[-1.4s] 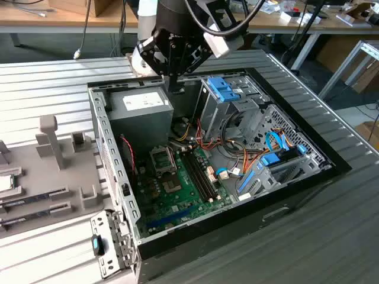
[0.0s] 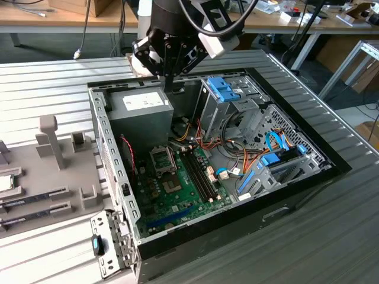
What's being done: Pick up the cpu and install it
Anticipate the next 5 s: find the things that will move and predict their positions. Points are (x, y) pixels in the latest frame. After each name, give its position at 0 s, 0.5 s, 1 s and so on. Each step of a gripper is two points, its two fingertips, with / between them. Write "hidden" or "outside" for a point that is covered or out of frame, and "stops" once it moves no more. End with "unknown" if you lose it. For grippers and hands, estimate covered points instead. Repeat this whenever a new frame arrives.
gripper: (167, 89)/(167, 89) (165, 90)/(165, 90) (164, 90)/(163, 90) (162, 90)/(162, 90) (161, 90)/(161, 90) (160, 90)/(159, 90) (159, 90)/(159, 90) (158, 91)/(157, 91) (156, 91)/(156, 91) stops

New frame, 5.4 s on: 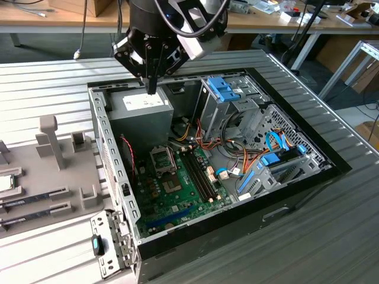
gripper: (151, 91)/(151, 91) (149, 92)/(148, 92) (147, 92)/(146, 92) (145, 92)/(144, 92) (143, 92)/(142, 93) (141, 93)/(141, 93) (139, 93)/(138, 93) (138, 93)/(137, 93) (136, 93)/(136, 93) (135, 94)/(134, 94) (132, 94)/(132, 94)

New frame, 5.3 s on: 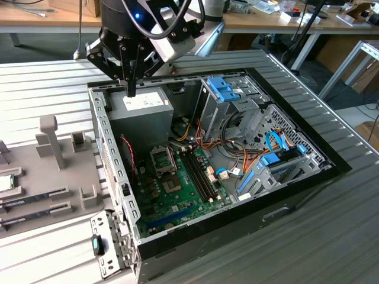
gripper: (131, 94)/(131, 94) (129, 94)/(128, 94) (127, 94)/(127, 94) (125, 95)/(125, 95) (124, 95)/(124, 95) (122, 95)/(122, 95) (120, 95)/(120, 95) (118, 96)/(118, 96) (116, 96)/(116, 96) (115, 96)/(115, 96) (113, 96)/(113, 96)

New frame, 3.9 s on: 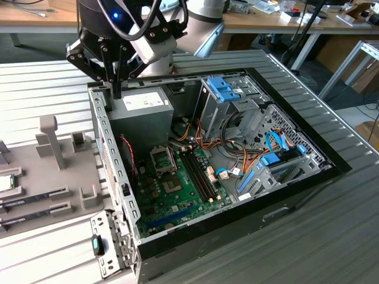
gripper: (117, 96)/(116, 96) (115, 96)/(115, 96) (114, 96)/(113, 96) (112, 96)/(112, 96) (110, 97)/(109, 97) (107, 97)/(107, 97) (106, 97)/(105, 97) (103, 97)/(103, 98) (100, 98)/(100, 98) (97, 98)/(97, 98) (94, 99)/(94, 99)

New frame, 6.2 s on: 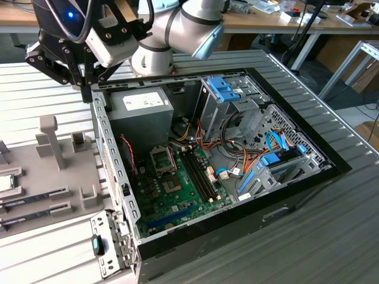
gripper: (88, 99)/(87, 99) (84, 100)/(84, 100) (81, 100)/(81, 100) (77, 101)/(77, 101) (73, 101)/(72, 101) (69, 102)/(69, 102) (66, 102)/(66, 102) (63, 103)/(63, 103) (60, 103)/(59, 103) (58, 103)/(57, 103) (55, 104)/(55, 104)

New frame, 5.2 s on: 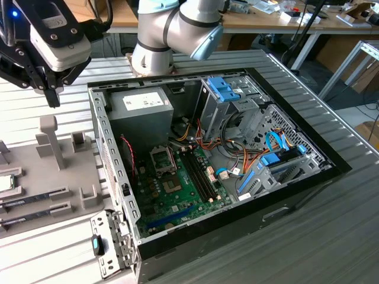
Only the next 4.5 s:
gripper: (55, 104)/(54, 104) (51, 104)/(51, 104) (48, 104)/(48, 104) (45, 105)/(44, 105) (42, 105)/(42, 105) (39, 106)/(39, 106) (37, 106)/(37, 106) (34, 106)/(34, 106) (31, 107)/(31, 107) (28, 107)/(27, 107)

